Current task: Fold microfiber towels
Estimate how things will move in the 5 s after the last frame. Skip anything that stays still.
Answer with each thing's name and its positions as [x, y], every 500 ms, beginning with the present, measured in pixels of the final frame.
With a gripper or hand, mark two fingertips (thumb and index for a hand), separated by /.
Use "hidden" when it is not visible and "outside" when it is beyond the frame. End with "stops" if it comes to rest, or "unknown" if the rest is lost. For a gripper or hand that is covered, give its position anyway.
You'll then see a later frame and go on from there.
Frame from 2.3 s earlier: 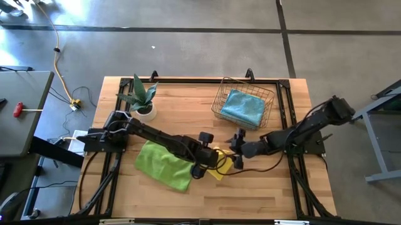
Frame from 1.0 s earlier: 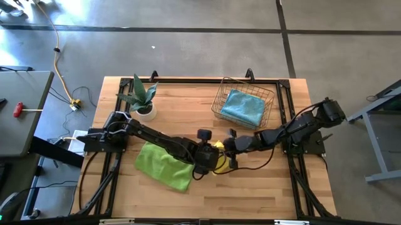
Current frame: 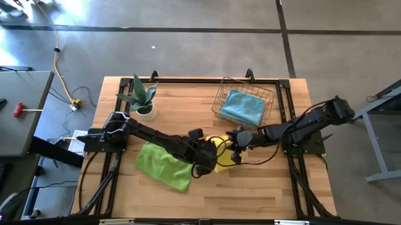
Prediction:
yellow microfiber towel: [223, 153] [240, 136] [248, 124] [252, 117] [250, 112] [247, 110] [246, 109] stops
robot's left gripper: [206, 148]/[208, 154] [203, 152]/[204, 158] [188, 140]/[190, 145] [189, 136]/[190, 141] [190, 134]/[191, 139] [190, 133]/[191, 138] [190, 133]/[191, 138] [190, 133]/[191, 137] [187, 139]/[188, 144] [185, 147]/[186, 152] [186, 145]/[187, 150]
robot's right gripper: [224, 148]/[224, 148] [238, 131]/[238, 131] [245, 118]/[245, 118] [252, 105]/[252, 105] [247, 103]/[247, 103] [245, 101]/[245, 101] [243, 102]/[243, 99] [248, 100]/[249, 92] [247, 112]/[249, 105] [247, 108]/[247, 102] [233, 93]/[234, 90]

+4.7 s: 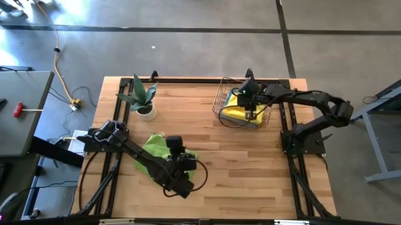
green microfiber towel: [167, 162] [167, 162] [167, 162] [167, 162] [167, 162] [167, 162] [167, 162] [167, 162] [173, 163] [183, 166] [201, 168]
robot's left gripper: [185, 147]/[186, 152] [186, 145]/[187, 150] [186, 145]/[187, 150] [186, 145]/[187, 150] [186, 146]/[187, 151] [178, 161]/[179, 166] [173, 172]/[175, 178] [174, 177]/[177, 182] [172, 180]/[174, 186] [172, 180]/[175, 185] [174, 177]/[177, 183]
robot's right gripper: [245, 106]/[246, 101] [238, 92]/[239, 88] [247, 106]/[248, 103] [240, 104]/[240, 101] [235, 97]/[236, 94] [230, 119]/[230, 115] [215, 151]/[215, 147] [196, 163]/[197, 160] [186, 169]/[187, 166] [200, 174]/[200, 170] [231, 170]/[231, 166]

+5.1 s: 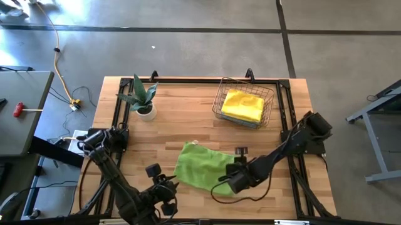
green microfiber towel: [205, 169] [205, 169] [205, 169] [205, 169] [203, 155] [204, 143] [206, 139] [208, 137] [208, 137] [208, 138] [207, 141]
robot's left gripper: [176, 176]/[178, 182] [192, 184]/[193, 190] [191, 187]/[191, 193] [189, 189]/[189, 195] [188, 190]/[188, 196] [190, 188]/[189, 194] [196, 174]/[196, 179] [211, 170]/[210, 175] [211, 164]/[210, 172] [212, 159]/[211, 164] [213, 166]/[213, 167]
robot's right gripper: [234, 167]/[234, 163] [233, 184]/[233, 180] [214, 178]/[213, 174] [217, 184]/[216, 180] [208, 168]/[208, 164] [201, 143]/[203, 141] [225, 162]/[225, 158] [239, 161]/[240, 157] [241, 161]/[241, 157] [240, 161]/[241, 157] [231, 163]/[231, 159]

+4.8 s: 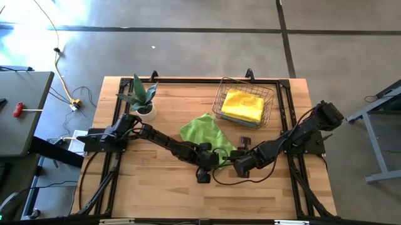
green microfiber towel: [207, 141] [207, 141] [208, 144] [207, 147] [208, 148] [211, 157] [210, 166] [209, 156] [210, 146] [207, 162] [206, 163]
robot's left gripper: [212, 166]/[212, 167] [214, 166]/[214, 166] [221, 168]/[221, 168] [218, 174]/[218, 174] [216, 175]/[216, 175] [214, 172]/[214, 172] [205, 169]/[204, 169] [207, 153]/[207, 153] [207, 149]/[207, 149] [209, 187]/[209, 188] [205, 187]/[205, 187]
robot's right gripper: [235, 159]/[235, 155] [224, 170]/[224, 164] [224, 172]/[223, 163] [232, 162]/[233, 154] [233, 163]/[233, 159] [232, 170]/[232, 170] [233, 160]/[233, 160] [233, 143]/[233, 143] [235, 140]/[235, 140] [230, 178]/[230, 178] [226, 174]/[226, 174]

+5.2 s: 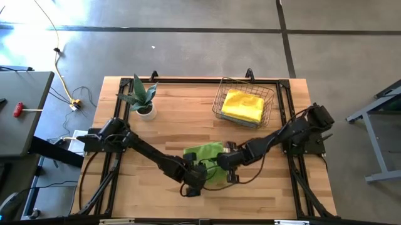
robot's left gripper: [200, 177]/[200, 177] [198, 165]/[198, 165] [198, 162]/[198, 162] [197, 158]/[198, 159] [194, 150]/[195, 151] [194, 141]/[196, 146] [192, 146]/[192, 153] [193, 163]/[193, 169] [195, 179]/[193, 186] [190, 176]/[188, 182] [192, 170]/[189, 175]
robot's right gripper: [223, 166]/[223, 166] [220, 155]/[220, 154] [219, 155]/[219, 152] [218, 165]/[217, 160] [215, 159]/[215, 153] [214, 163]/[214, 158] [218, 174]/[218, 168] [221, 170]/[221, 164] [218, 171]/[218, 166] [216, 169]/[216, 164] [215, 170]/[215, 164]

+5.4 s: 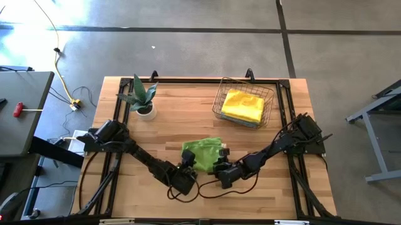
green microfiber towel: [203, 156] [205, 156] [208, 159] [208, 161] [211, 159] [218, 152] [229, 128] [240, 104] [243, 97] [244, 93] [244, 90]
human hand: outside outside outside outside outside outside outside outside [228, 218]/[219, 216] [226, 212]/[217, 210] [224, 205]/[215, 204]
robot's left gripper: [196, 162]/[195, 167] [196, 165]/[196, 166] [206, 171]/[205, 172] [203, 172]/[203, 172] [205, 171]/[205, 172] [209, 158]/[209, 158] [231, 118]/[231, 118] [241, 101]/[240, 101] [245, 98]/[245, 98] [243, 84]/[243, 85] [244, 86]/[244, 87]
robot's right gripper: [215, 170]/[214, 165] [209, 173]/[208, 167] [207, 178]/[206, 169] [217, 172]/[217, 163] [221, 166]/[222, 163] [228, 156]/[228, 156] [241, 123]/[241, 123] [253, 102]/[253, 102] [259, 93]/[259, 93] [262, 86]/[262, 86] [260, 86]/[260, 86]

